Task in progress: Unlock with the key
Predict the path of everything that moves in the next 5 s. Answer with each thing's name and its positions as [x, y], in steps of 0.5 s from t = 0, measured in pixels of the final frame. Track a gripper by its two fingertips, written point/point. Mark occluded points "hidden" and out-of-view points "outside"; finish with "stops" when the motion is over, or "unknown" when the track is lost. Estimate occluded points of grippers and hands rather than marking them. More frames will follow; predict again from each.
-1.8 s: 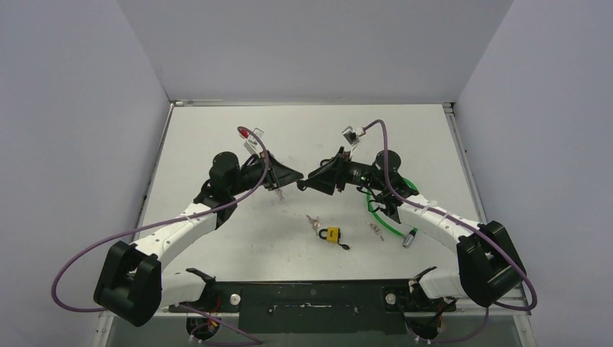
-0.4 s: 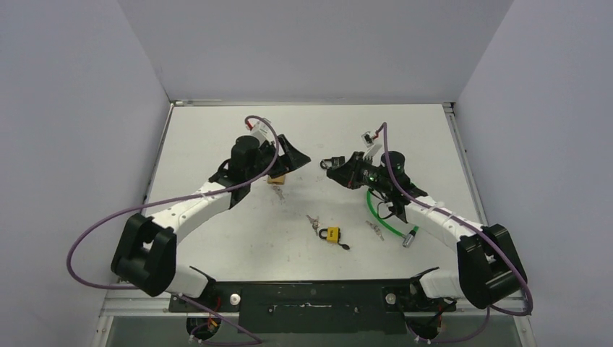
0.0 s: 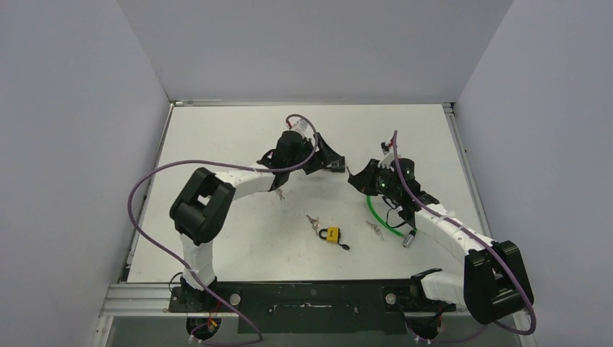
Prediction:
black padlock: [333, 164] [333, 164] [333, 165] [334, 168] [305, 194] [303, 198] [303, 198] stops
black-headed key: [350, 174] [356, 179] [359, 183] [359, 183] [351, 197] [347, 199] [343, 201] [338, 203] [333, 205] stops
robot's left gripper: [329, 163]/[341, 157] [336, 156]/[354, 150] [331, 163]/[351, 160] [331, 168]/[343, 170] [305, 192]/[313, 199] [303, 194]/[310, 206] [302, 186]/[313, 203] [288, 165]/[311, 173] [285, 195]/[310, 192] [293, 195]/[316, 192] [295, 199]/[308, 198]
robot's right gripper: [349, 180]/[349, 180] [355, 186]/[355, 186] [358, 189]/[359, 189] [358, 189]/[359, 189] [351, 203]/[351, 203] [346, 202]/[347, 202] [344, 205]/[345, 205] [341, 206]/[341, 206] [334, 211]/[334, 211] stops

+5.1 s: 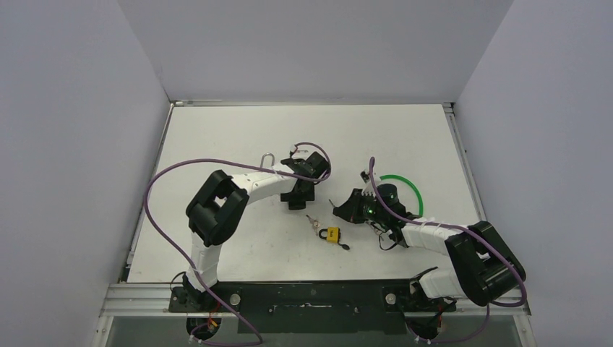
black padlock: [297, 200] [273, 197] [270, 196] [275, 198] [275, 198] [275, 197] [275, 197] [276, 196] [277, 195] [274, 193] [271, 189]
black-headed key: [333, 206] [330, 208] [313, 215] [292, 221] [286, 217] [283, 214] [285, 213] [286, 212] [286, 210] [284, 207] [279, 201]
robot's left gripper: [291, 199]/[303, 199] [259, 190]/[271, 194] [261, 193]/[274, 195] [270, 200]/[284, 199] [270, 197]/[283, 193] [271, 197]/[284, 194] [271, 197]/[285, 193] [273, 195]/[286, 191] [274, 195]/[287, 190] [273, 193]/[285, 188] [271, 190]/[283, 184]
robot's right gripper: [334, 213]/[334, 213] [331, 215]/[331, 215] [321, 221]/[321, 220] [291, 226]/[291, 226] [285, 222]/[285, 222] [282, 218]/[282, 218] [285, 218]/[285, 218] [286, 216]/[286, 216] [286, 213]/[286, 213] [283, 209]/[283, 210] [277, 202]/[278, 202]

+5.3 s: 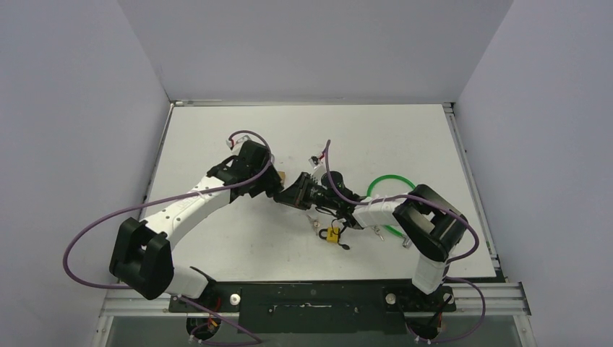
black padlock: [270, 186] [275, 180] [282, 168] [288, 161] [294, 166] [299, 175] [300, 177] [293, 174] [277, 176] [246, 187] [236, 186]
black-headed key: [277, 197] [281, 190] [287, 184] [288, 181] [287, 188] [289, 196] [288, 197] [286, 195] [275, 195] [248, 200] [243, 197]
robot's left gripper: [270, 188]/[281, 181] [271, 181]/[282, 174] [285, 167]/[295, 160] [282, 159]/[293, 157] [297, 164]/[305, 173] [301, 169]/[306, 180] [302, 174]/[307, 185] [305, 179]/[309, 189] [278, 170]/[290, 173] [237, 186]/[250, 182] [231, 192]/[242, 187]
robot's right gripper: [275, 198]/[276, 198] [277, 192]/[277, 192] [289, 181]/[289, 181] [320, 160]/[323, 166] [319, 159]/[327, 153] [308, 173]/[314, 161] [311, 162]/[311, 161] [307, 162]/[315, 154] [317, 169]/[328, 161] [317, 171]/[329, 167] [316, 176]/[328, 173]

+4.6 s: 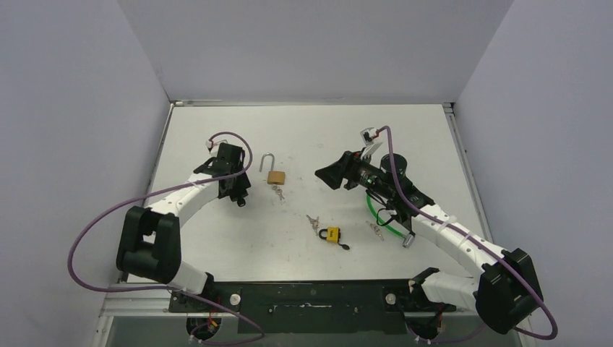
bunch of silver keys: [313, 223] [313, 223] [313, 223] [313, 223] [313, 223] hidden [313, 227] [286, 211] [284, 207] [283, 200] [284, 193]
robot's left gripper: [232, 191]/[244, 186] [232, 186]/[244, 181] [228, 176]/[246, 167] [243, 177]/[262, 171] [242, 184]/[261, 178] [244, 186]/[262, 181] [253, 188]/[270, 183] [274, 192]/[286, 185] [280, 193]/[285, 190] [284, 193]/[284, 193] [284, 181]/[284, 181]
robot's right gripper: [316, 172]/[329, 168] [316, 180]/[328, 178] [326, 190]/[341, 191] [329, 220]/[345, 218] [310, 222]/[321, 218] [312, 220]/[313, 220] [311, 219]/[311, 219] [286, 209]/[286, 209] [284, 206]/[284, 206] [287, 203]/[287, 203] [287, 194]/[299, 187]

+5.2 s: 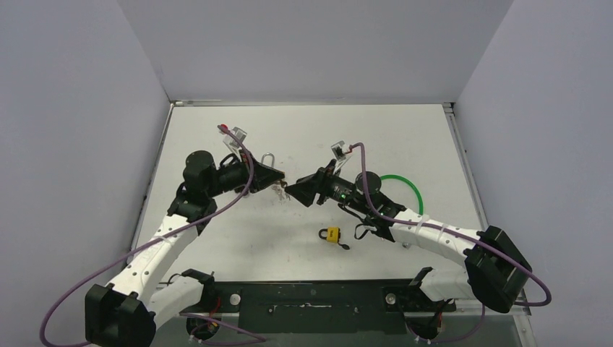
bunch of silver keys: [285, 190] [288, 189] [288, 189] [288, 189] [289, 188] [295, 186] [325, 180] hidden hidden hidden hidden
robot's left gripper: [285, 174]/[285, 174] [290, 175]/[290, 175] [290, 175]/[290, 175] [290, 174]/[290, 174] [290, 174]/[290, 174] [285, 166]/[292, 173] [294, 175]/[310, 178] [333, 220]/[349, 221] [328, 233]/[345, 232] [320, 221]/[340, 222] [306, 210]/[326, 214]
robot's right gripper: [286, 189]/[295, 182] [286, 184]/[287, 182] [286, 185]/[287, 183] [287, 188]/[289, 186] [289, 186]/[289, 186] [295, 183]/[295, 183] [325, 177]/[325, 177] [371, 191]/[371, 191] [372, 193]/[372, 193] stops

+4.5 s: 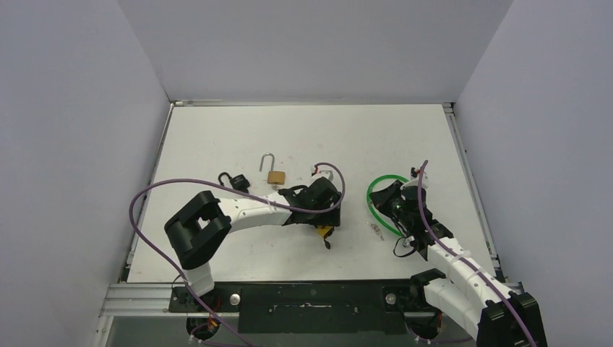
bunch of silver keys: hidden hidden [367, 204] [366, 206] [366, 206] [365, 205] [358, 200] [351, 201] stops
robot's left gripper: [320, 220]/[339, 222] [306, 210]/[326, 214] [311, 223]/[336, 223] [311, 224]/[332, 221] [320, 222]/[328, 223] [314, 219]/[334, 223] [308, 221]/[331, 221] [309, 221]/[331, 219] [310, 230]/[331, 228] [316, 235]/[331, 234] [315, 235]/[326, 235]
robot's right gripper: [370, 195]/[370, 195] [369, 196]/[369, 196] [367, 199]/[367, 199] [366, 201]/[366, 201] [366, 200]/[366, 200] [365, 200]/[365, 200] [358, 200]/[358, 200] stops

